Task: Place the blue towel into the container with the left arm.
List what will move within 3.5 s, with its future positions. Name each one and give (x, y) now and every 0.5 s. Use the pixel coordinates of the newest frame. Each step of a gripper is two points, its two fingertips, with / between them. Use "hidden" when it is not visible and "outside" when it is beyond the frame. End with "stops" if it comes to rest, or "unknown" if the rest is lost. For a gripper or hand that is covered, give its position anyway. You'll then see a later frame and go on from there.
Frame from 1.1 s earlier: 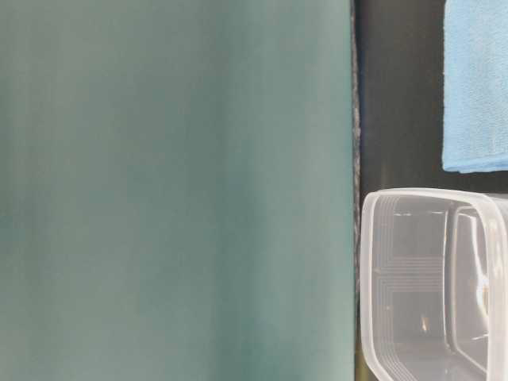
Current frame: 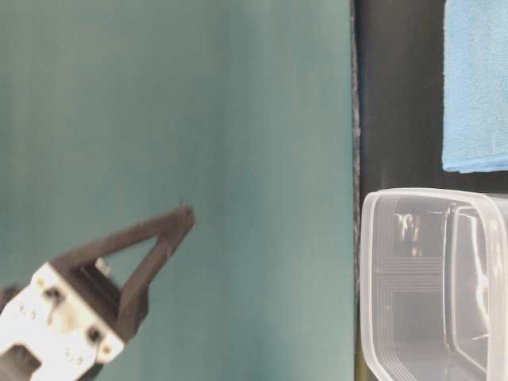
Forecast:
folded blue towel: (476, 86) (476, 86) (476, 86) (473, 85) (316, 137) (226, 210) (263, 271) (301, 283)
black robot gripper: (192, 214)/(186, 209) (348, 69)/(354, 73) (506, 30)/(506, 41) (493, 36)/(490, 37) (304, 111)/(300, 108) (194, 206)/(191, 203) (232, 279)/(229, 276) (268, 293)/(265, 290)

